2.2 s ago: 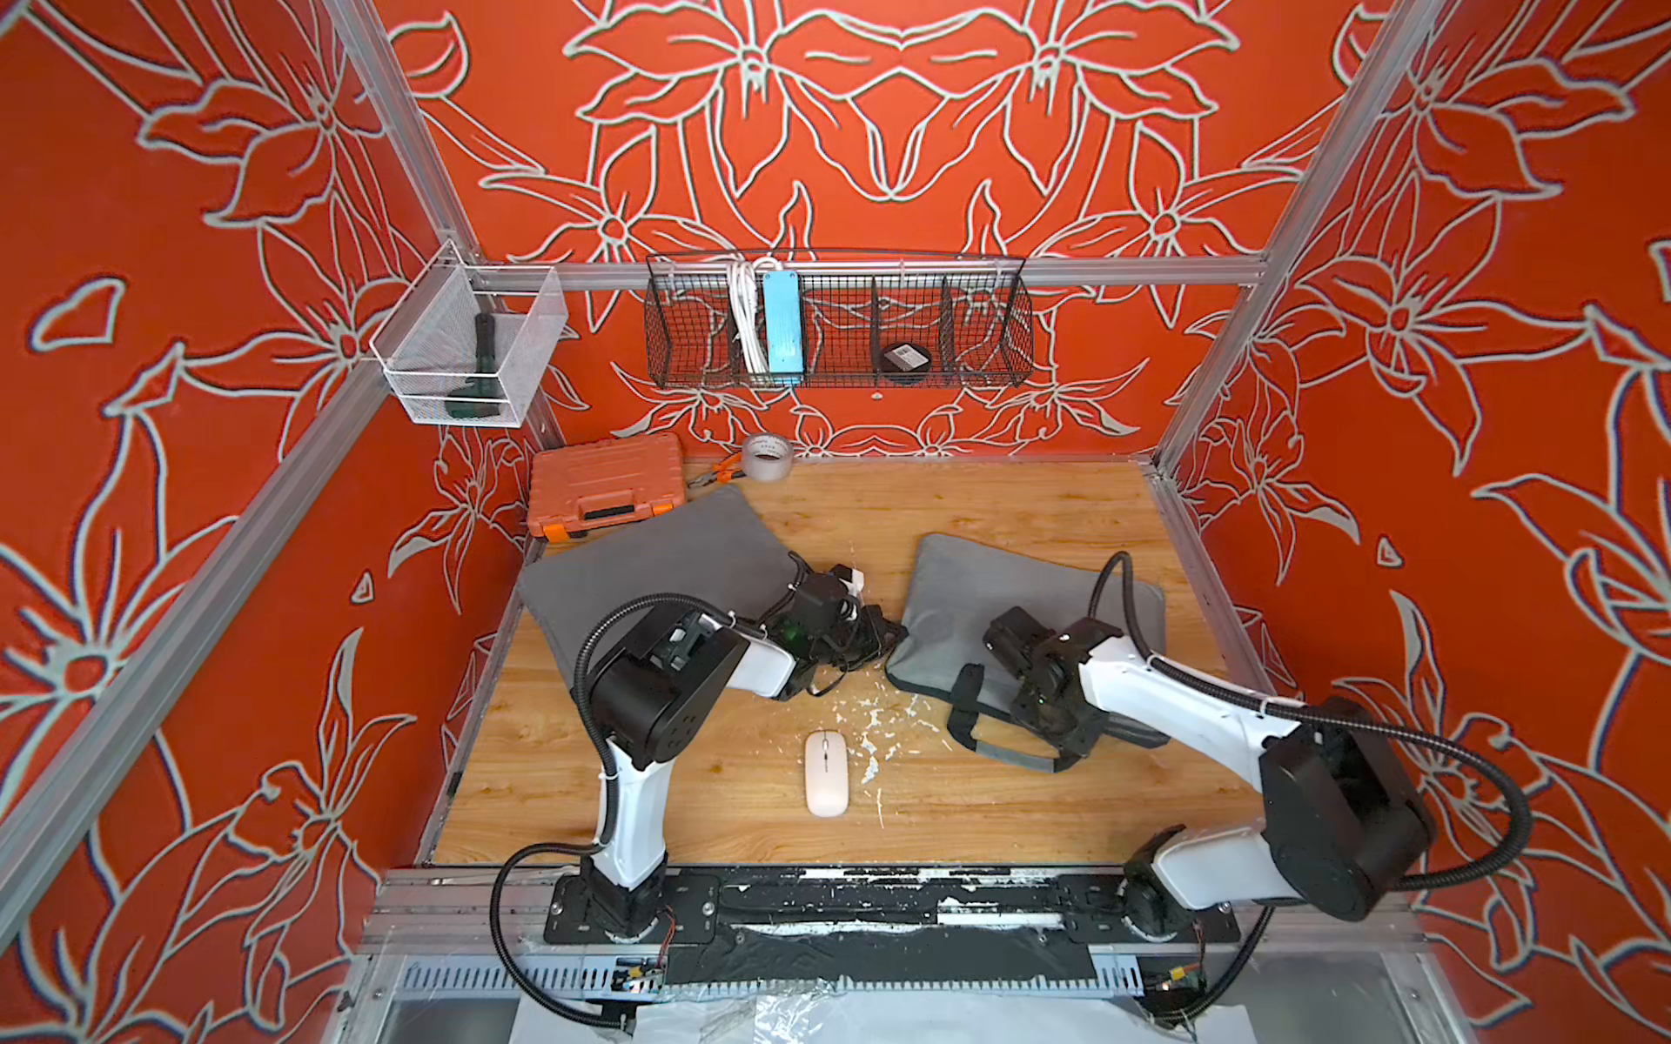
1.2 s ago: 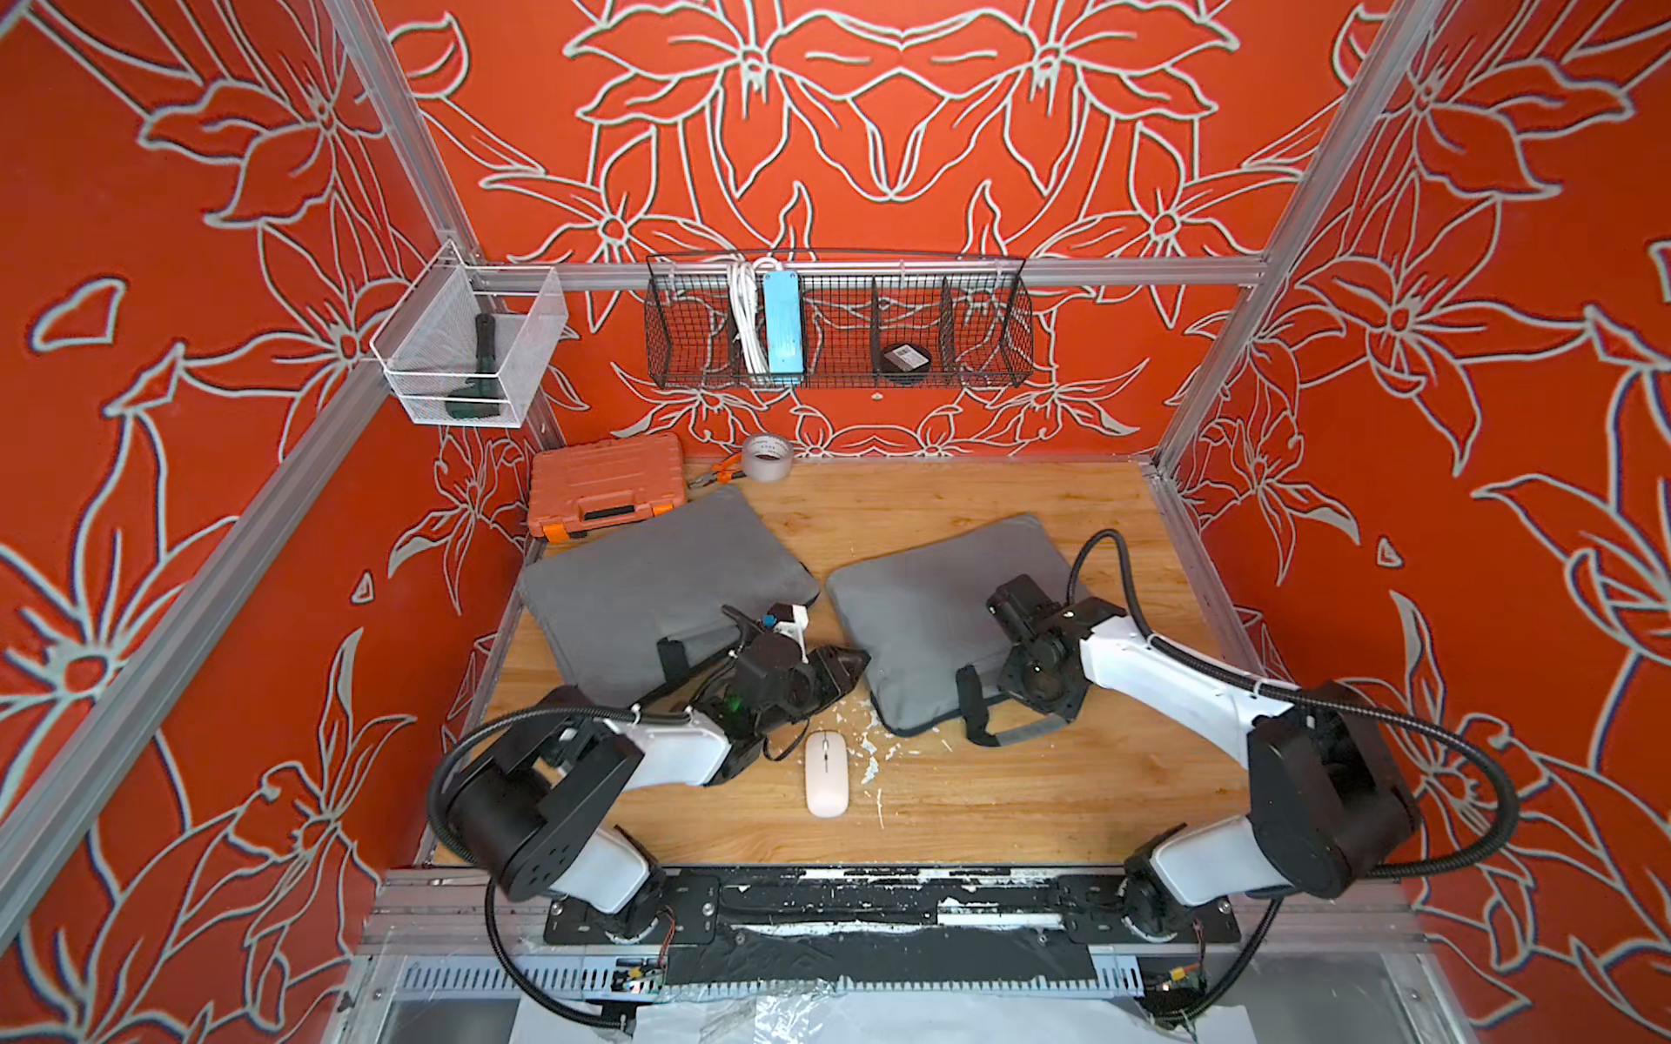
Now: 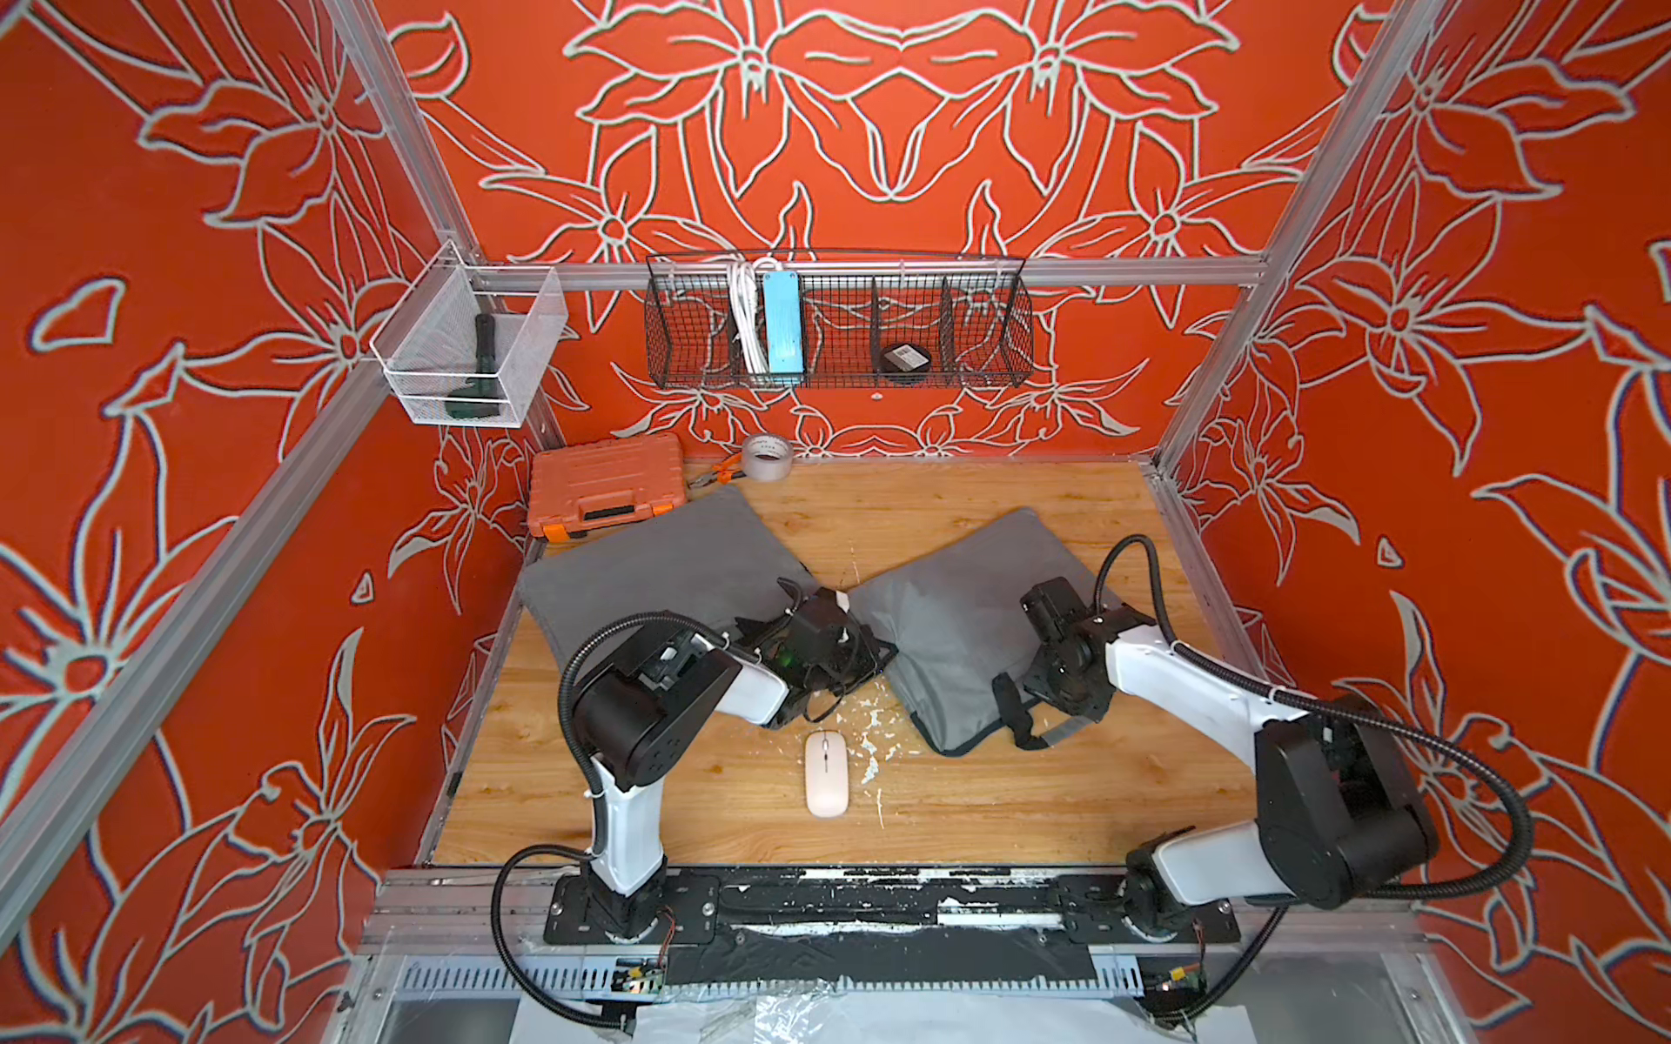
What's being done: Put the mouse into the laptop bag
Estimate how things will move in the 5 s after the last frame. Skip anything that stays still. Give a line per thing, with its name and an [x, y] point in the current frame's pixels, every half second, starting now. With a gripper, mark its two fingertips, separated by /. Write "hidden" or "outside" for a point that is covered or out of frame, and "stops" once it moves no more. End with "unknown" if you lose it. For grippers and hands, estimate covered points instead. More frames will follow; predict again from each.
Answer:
grey laptop bag: [982, 626] [996, 632] [1003, 637] [987, 639] [943, 621] [948, 609] [954, 598] [955, 599] [933, 598] [921, 598] [940, 600]
robot's left gripper: [895, 655]/[897, 654] [895, 652]/[896, 651] [892, 652]/[893, 651] [876, 651]/[878, 650] [845, 669]/[862, 654] [855, 672]/[888, 644] [881, 655]/[886, 651] [884, 653]/[886, 651] [852, 676]/[854, 673] [832, 678]/[862, 649] [855, 665]/[858, 662]
robot's right gripper: [1055, 698]/[1056, 698] [999, 734]/[999, 734] [958, 755]/[958, 755] [922, 769]/[922, 769] [940, 745]/[940, 745] [1007, 713]/[1007, 713] [1007, 717]/[1007, 717] [974, 751]/[975, 751] [952, 745]/[952, 746] [991, 725]/[991, 725] [1029, 738]/[1029, 738]

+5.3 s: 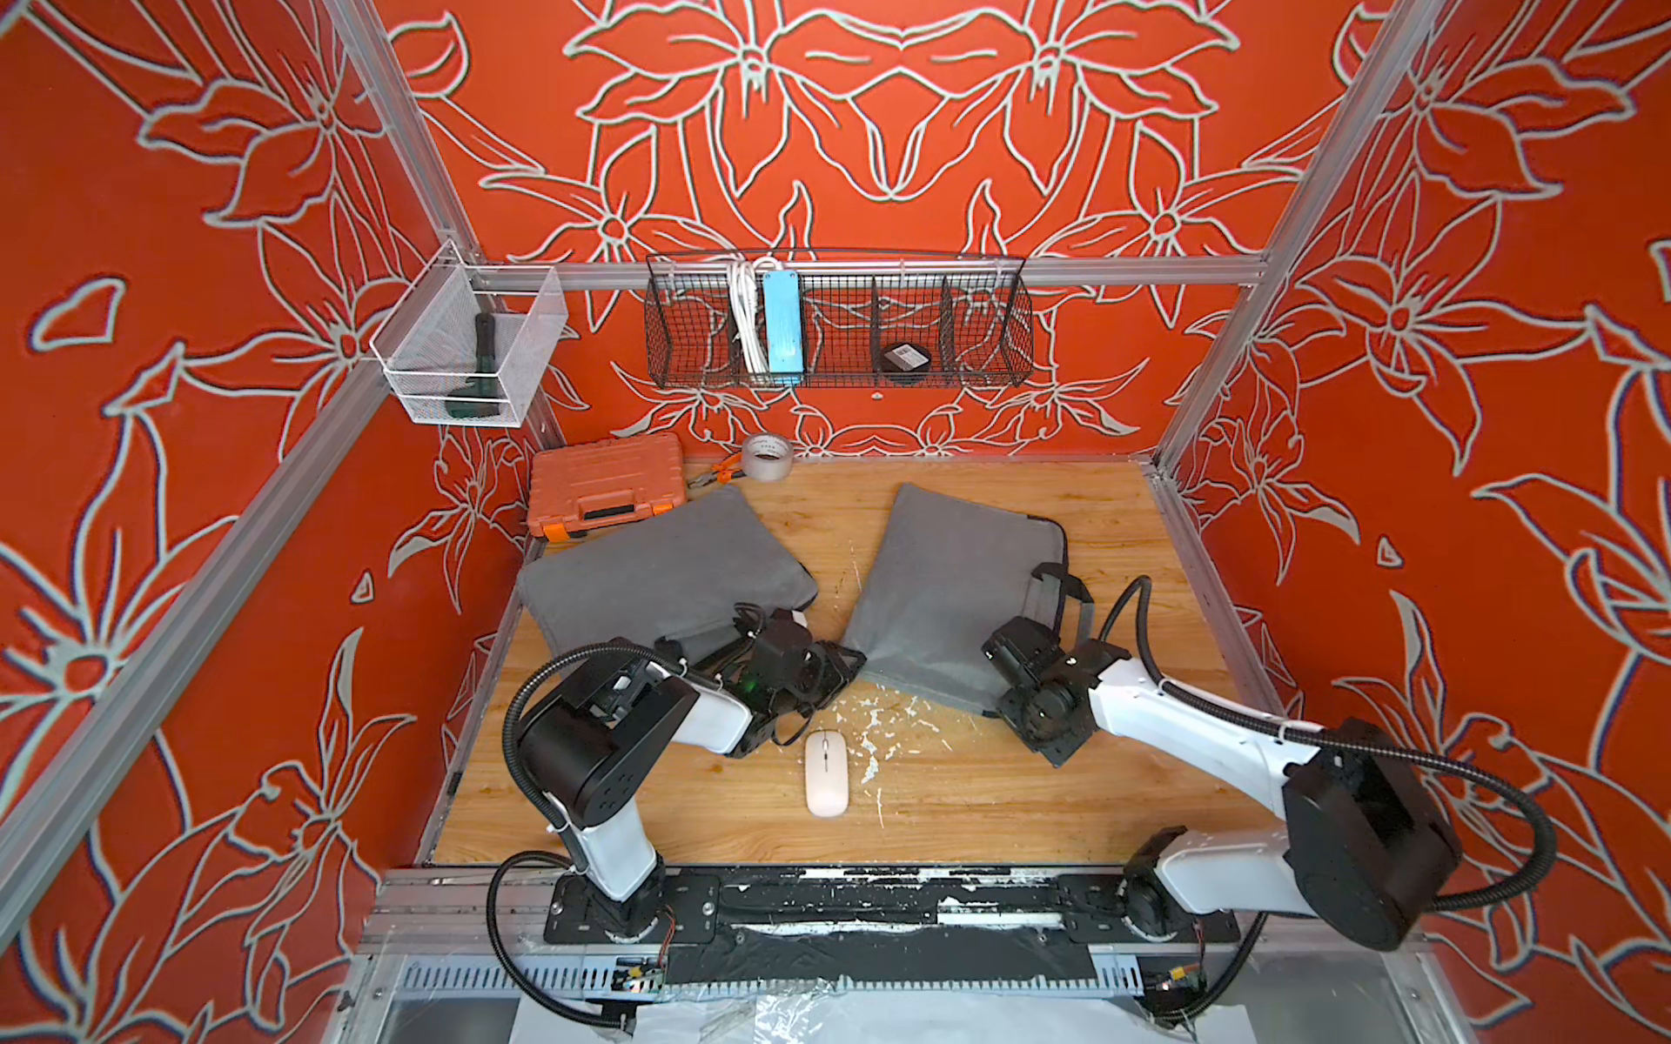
grey laptop bag: [953, 600] [952, 601] [951, 603] [942, 605] [936, 601] [924, 600] [898, 608] stops
robot's left gripper: [850, 672]/[864, 658] [866, 659]/[867, 658] [860, 659]/[862, 657] [846, 657]/[848, 656] [845, 660]/[847, 658] [807, 631]/[833, 608] [732, 593]/[769, 563] [720, 601]/[757, 567] [722, 606]/[757, 572] [756, 603]/[789, 576] [747, 595]/[781, 567]
robot's right gripper: [1030, 733]/[1031, 733] [1021, 737]/[1021, 737] [972, 739]/[973, 739] [954, 739]/[954, 739] [905, 698]/[955, 709] [909, 736]/[969, 732] [811, 798]/[873, 769] [796, 811]/[856, 783] [796, 795]/[840, 777] [853, 744]/[911, 727] [815, 791]/[868, 754]

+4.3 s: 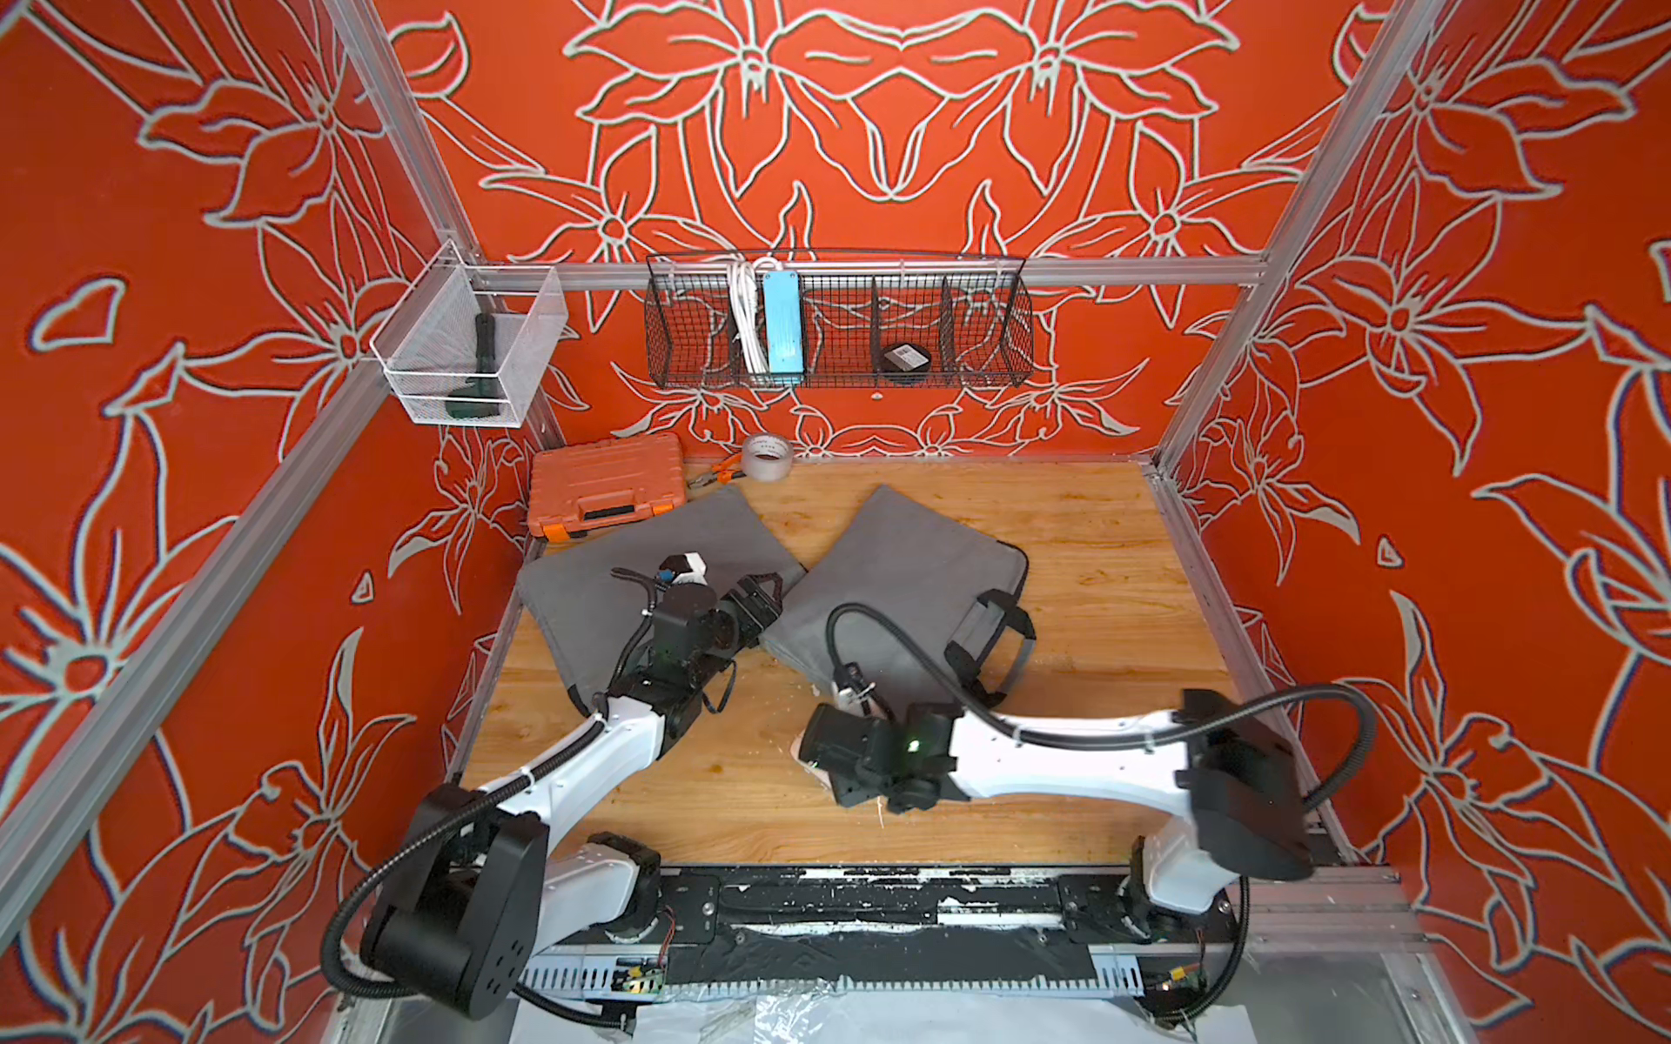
white mouse: [828, 762] [828, 762] [820, 760] hidden [1000, 652] [1033, 679] [1064, 704] [1054, 698] [1029, 681] hidden hidden
robot's left gripper: [744, 608]/[778, 578] [753, 600]/[786, 572] [745, 594]/[779, 566] [747, 594]/[781, 566] [862, 580]/[898, 571] [977, 616]/[1020, 632] [950, 621]/[994, 642] [970, 631]/[971, 631] [978, 604]/[978, 604] stops
robot's right gripper: [837, 766]/[875, 753] [830, 784]/[886, 749] [805, 782]/[852, 748] [819, 777]/[851, 755] [942, 679]/[979, 677] [1063, 693]/[1097, 714] [1043, 688]/[1075, 707] [1033, 683]/[1063, 703] [1001, 650]/[1027, 670] [988, 602]/[1011, 625] [978, 578]/[1013, 612]

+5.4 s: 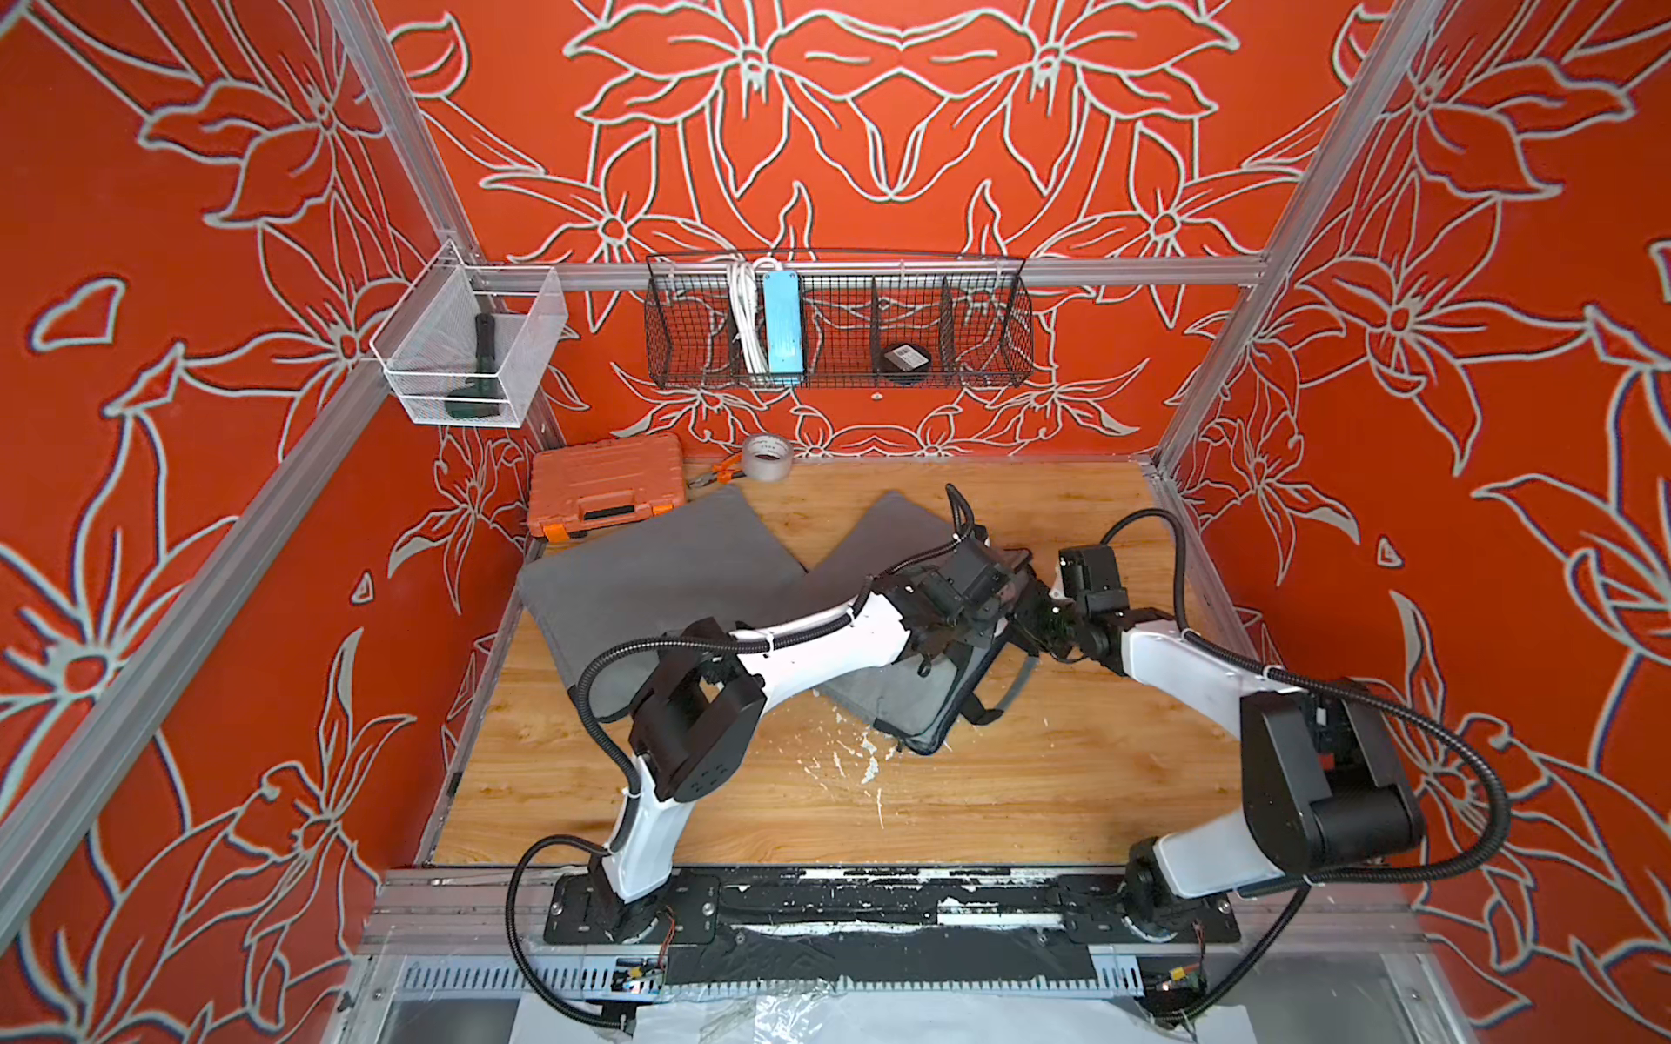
robot's left gripper: [975, 607]/[976, 607] [973, 602]/[974, 602] [973, 603]/[974, 604] [862, 595]/[906, 594] [748, 699]/[779, 656] [798, 704]/[827, 664] [805, 698]/[836, 660] [801, 693]/[831, 654] stops
robot's right gripper: [1001, 608]/[1012, 618] [979, 638]/[984, 643] [976, 616]/[990, 629] [1008, 642]/[1040, 669] [934, 699]/[970, 709] [945, 688]/[968, 695] [951, 660]/[992, 673] [931, 721]/[972, 724] [909, 723]/[937, 724] stops

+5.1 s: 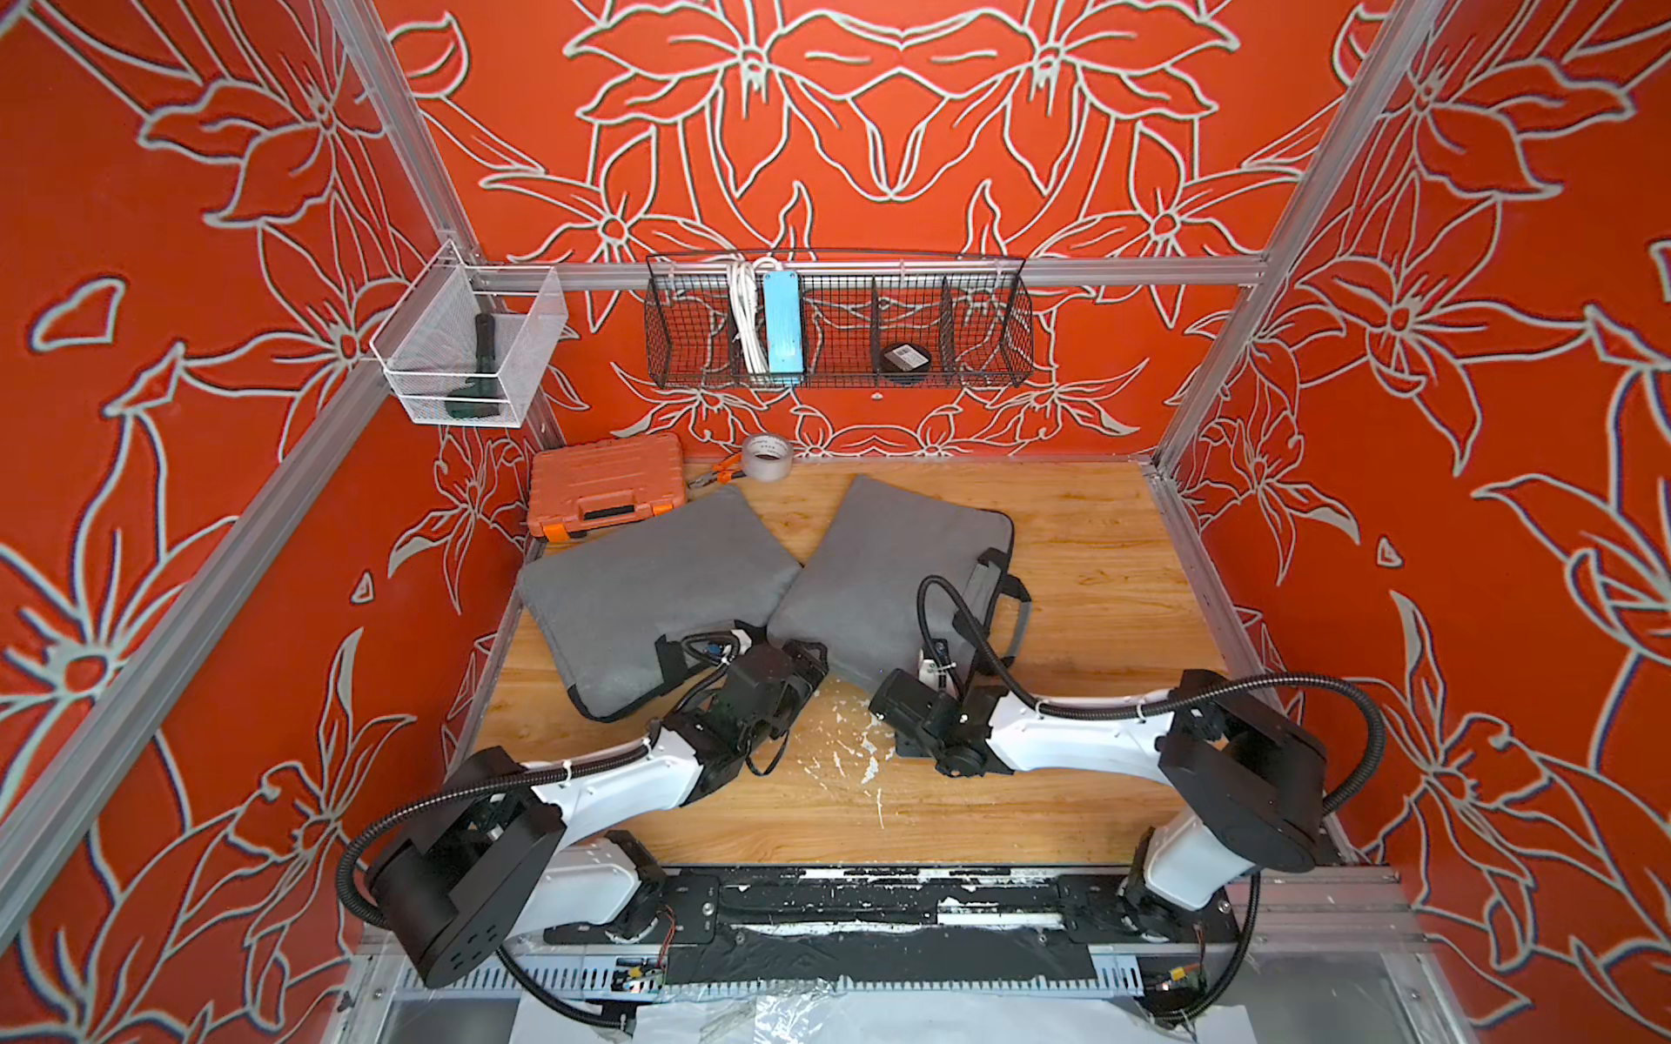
grey laptop bag: [893, 592] [893, 592] [893, 595] [895, 591] [895, 588] [893, 592] [898, 608] [898, 608] [893, 606] [862, 612] [852, 614]
robot's left gripper: [796, 687]/[823, 648] [825, 695]/[852, 659] [867, 689]/[888, 666] [864, 671]/[865, 669] [857, 665]/[858, 663] [836, 719]/[860, 684] [850, 736]/[869, 705] [871, 738]/[885, 716] [864, 712]/[865, 710] [804, 709]/[804, 707] [765, 685]/[765, 683]
robot's right gripper: [914, 725]/[924, 726] [919, 726]/[919, 726] [904, 741]/[905, 741] [911, 732]/[912, 732] [936, 723]/[936, 723] [905, 737]/[906, 737] [882, 757]/[882, 757] [882, 757]/[882, 757] [897, 742]/[897, 742] [914, 710]/[914, 710] [976, 692]/[977, 692]

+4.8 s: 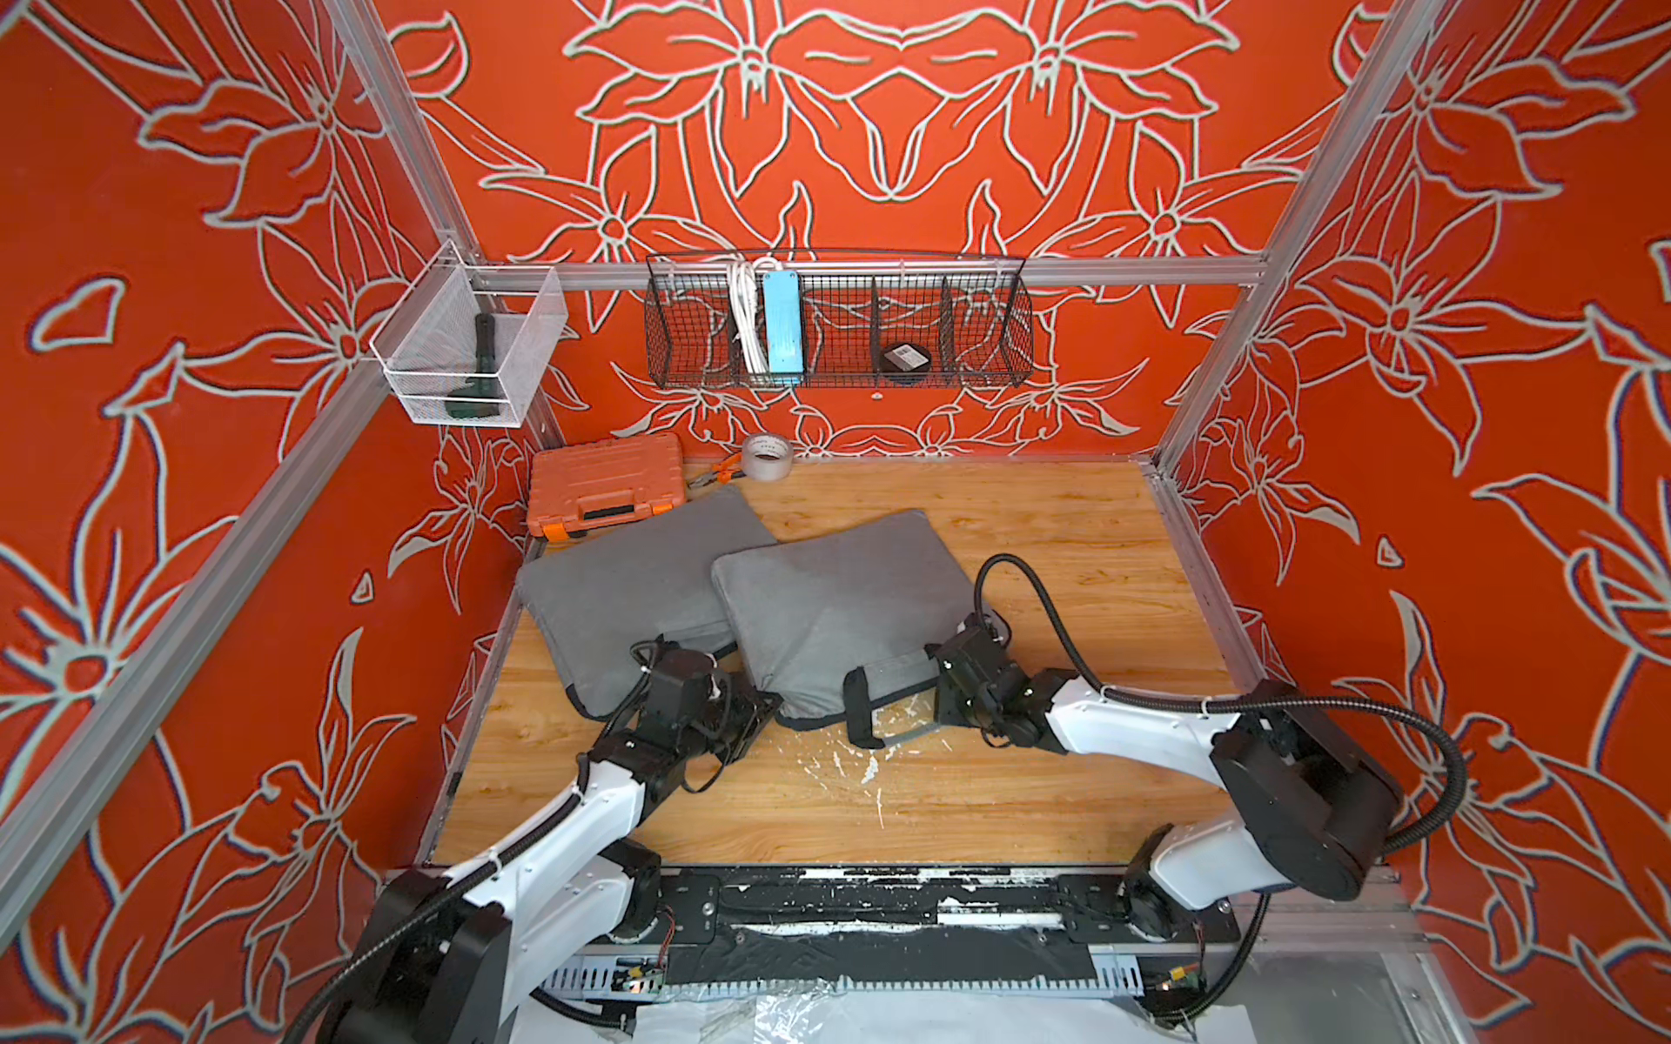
grey laptop bag: [849, 616] [866, 606] [905, 597] [955, 602] [995, 606] [995, 608] [995, 610] [991, 609] [982, 607] [972, 605] [963, 603]
robot's left gripper: [777, 700]/[778, 699] [752, 660]/[753, 659] [811, 587]/[812, 586] [820, 560]/[859, 523] [865, 693]/[900, 660] [910, 713]/[942, 686] [950, 715]/[968, 697] [955, 694]/[955, 693] [937, 689]/[938, 688] [853, 638]/[889, 606] [651, 630]/[705, 602]
robot's right gripper: [948, 696]/[949, 696] [1004, 696]/[1004, 696] [1020, 722]/[1021, 722] [1005, 742]/[1005, 742] [959, 748]/[960, 748] [963, 745]/[963, 745] [966, 746]/[966, 746] [975, 747]/[975, 747] [991, 739]/[991, 739] [988, 717]/[1051, 732] [1042, 609]/[1115, 620]

